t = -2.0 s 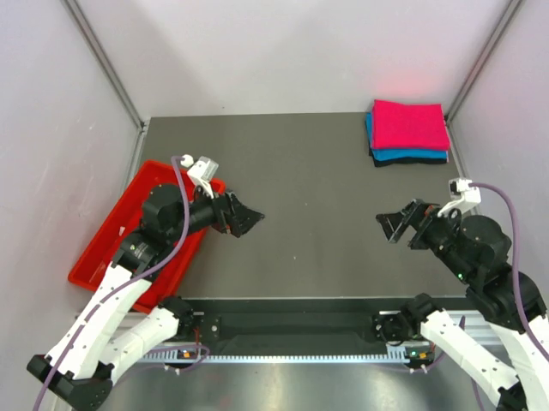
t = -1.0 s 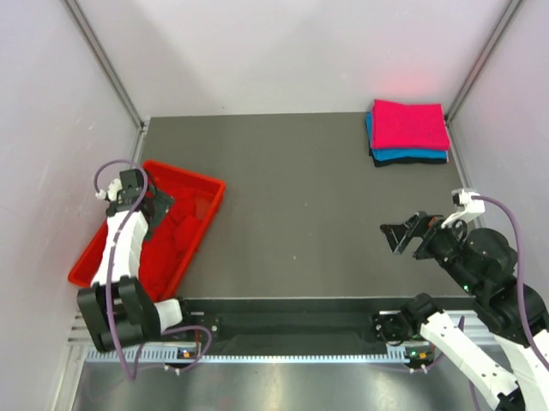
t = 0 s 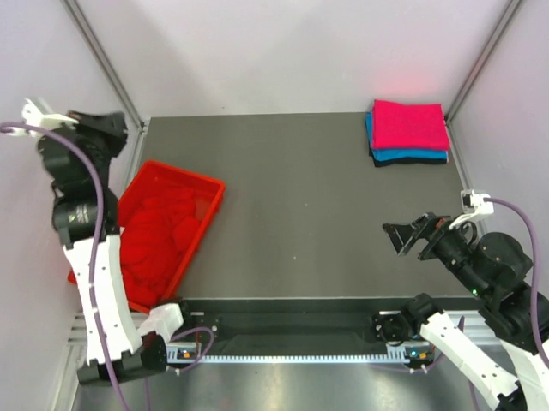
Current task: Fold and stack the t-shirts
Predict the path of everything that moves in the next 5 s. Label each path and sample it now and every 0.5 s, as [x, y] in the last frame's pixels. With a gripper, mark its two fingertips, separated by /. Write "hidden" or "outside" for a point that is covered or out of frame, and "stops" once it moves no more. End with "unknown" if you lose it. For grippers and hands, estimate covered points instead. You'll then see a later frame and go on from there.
red t-shirt: [157, 243] [157, 243] [157, 243] [211, 128] [266, 172] [312, 213] stops
robot's left gripper: [121, 115]/[122, 114] [171, 210]/[181, 197] [188, 229]/[188, 229] [196, 80]/[196, 80] [280, 195]/[281, 195] [259, 235]/[270, 234] [258, 226]/[271, 225] [245, 189]/[256, 185] [250, 194]/[261, 190] [256, 189]/[268, 185] [266, 196]/[279, 193]
robot's right gripper: [386, 221]/[414, 219] [388, 222]/[414, 220] [388, 222]/[414, 220] [399, 220]/[425, 216] [396, 226]/[421, 227] [357, 217]/[382, 222] [361, 192]/[377, 195] [355, 185]/[365, 187] [367, 193]/[367, 193] [363, 185]/[374, 185] [371, 199]/[371, 199]

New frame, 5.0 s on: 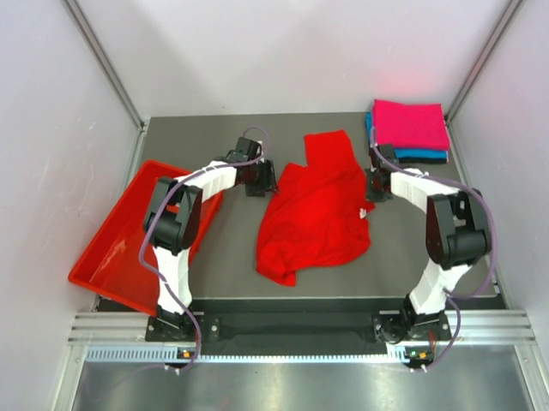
red t-shirt: [315, 212] [326, 226] [326, 227] [323, 228] [312, 229] [311, 229] [311, 229] [311, 229] [311, 216] [322, 227] [325, 235]
robot's left gripper: [266, 195]/[279, 192] [268, 195]/[282, 193] [280, 203]/[294, 202] [275, 222]/[275, 222] [262, 234]/[262, 234] [262, 232]/[263, 232] [256, 214]/[268, 213] [264, 208]/[277, 206] [280, 187]/[280, 187] [326, 228]/[329, 229] [287, 180]/[297, 180]
robot's right gripper: [372, 200]/[372, 200] [385, 246]/[386, 246] [382, 204]/[391, 206] [370, 208]/[381, 210] [362, 177]/[370, 179] [347, 166]/[355, 168] [349, 164]/[353, 165] [351, 159]/[351, 159] [363, 129]/[363, 129] [417, 161]/[417, 161] [434, 190]/[434, 190]

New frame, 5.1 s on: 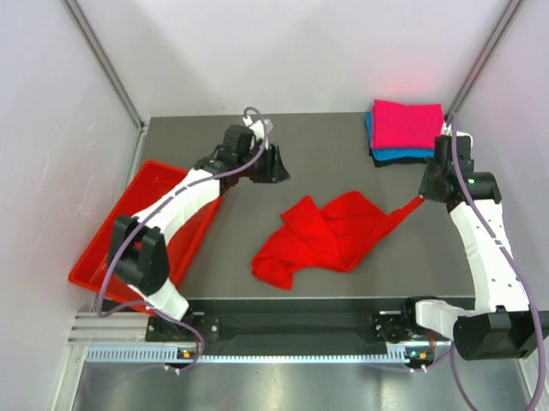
red t-shirt: [324, 236] [324, 236] [324, 236] [323, 234] [333, 213] [347, 215] [353, 225] stops
robot's left gripper: [279, 177]/[290, 178] [281, 211]/[292, 211] [284, 217]/[294, 218] [289, 201]/[289, 201] [256, 159]/[256, 159] [257, 167]/[257, 167] [273, 197]/[280, 196] [259, 204]/[269, 202] [263, 208]/[271, 205] [264, 205]/[272, 203] [270, 203]/[272, 202]
robot's right gripper: [431, 192]/[431, 192] [427, 186]/[427, 186] [425, 185]/[425, 185] [426, 185]/[426, 185] [465, 161]/[465, 161] [484, 168]/[484, 168] [448, 184]/[448, 184] [456, 183]/[456, 183] [454, 183]/[454, 183] stops

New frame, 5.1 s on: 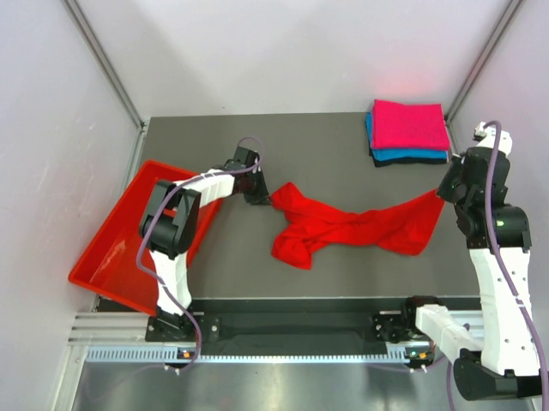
red t-shirt: [353, 224] [340, 175] [365, 150] [389, 198] [345, 190] [360, 143] [395, 170] [365, 216] [335, 204] [323, 187] [321, 184]
robot's left gripper: [271, 203]/[271, 203] [263, 128]/[263, 128] [193, 57]/[193, 57] [209, 104]/[209, 104] [234, 79]/[234, 79] [223, 49]/[223, 49] [204, 102]/[204, 102] [212, 102]/[212, 102] [245, 101]/[245, 101] stops
robot's right gripper: [451, 180]/[451, 180] [448, 124]/[448, 124] [516, 67]/[516, 67] outside [451, 62]/[451, 62] [484, 10]/[484, 10] outside outside [436, 68]/[436, 68] [398, 76]/[398, 76] [405, 94]/[405, 94]

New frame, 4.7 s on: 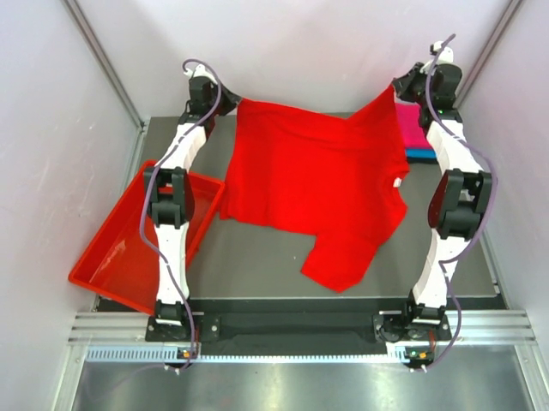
red t-shirt: [323, 181] [321, 186] [320, 196] [320, 199] [320, 199] [320, 199] [320, 199] [320, 199] [320, 199] [322, 201] [336, 212]
robot's left gripper: [240, 98]/[240, 98] [242, 112]/[242, 112] [239, 130]/[239, 130] [236, 147]/[236, 147] [233, 149]/[233, 149] [232, 161]/[233, 161] [226, 141]/[234, 140] [254, 191]/[262, 191] [255, 202]/[263, 202] [251, 203]/[260, 203] [253, 213]/[263, 214]
robot's right gripper: [394, 82]/[394, 82] [418, 104]/[418, 104] [412, 144]/[412, 144] [402, 184]/[402, 184] [404, 203]/[404, 203] [393, 216]/[395, 217] [389, 206]/[401, 216] [374, 233]/[387, 243] [377, 235]/[389, 246] [388, 242]/[388, 242] [414, 247]/[414, 247]

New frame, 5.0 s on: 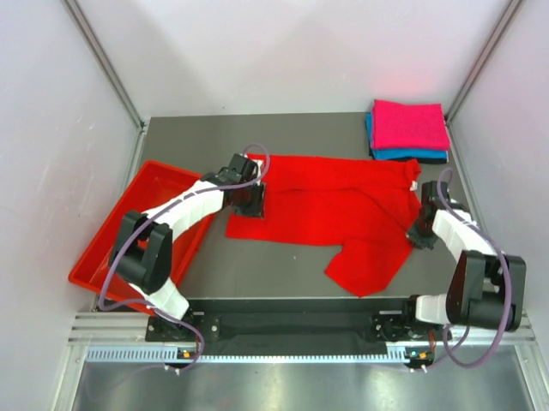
robot's left gripper: [253, 216]/[263, 217] [248, 239]/[256, 239] [237, 243]/[245, 243] [247, 228]/[255, 228] [237, 244]/[243, 244] [243, 216]/[253, 215] [246, 181]/[254, 179] [245, 181]/[253, 179] [244, 182]/[252, 180] [246, 188]/[251, 186] [244, 188]/[252, 185]
robot's right gripper: [415, 246]/[415, 246] [424, 241]/[430, 244] [375, 229]/[376, 230] [356, 264]/[357, 264] [363, 282]/[364, 282] [384, 227]/[392, 230] [423, 214]/[429, 220] [414, 222]/[420, 227] [413, 227]/[413, 227] [415, 213]/[415, 213] [414, 210]/[414, 210]

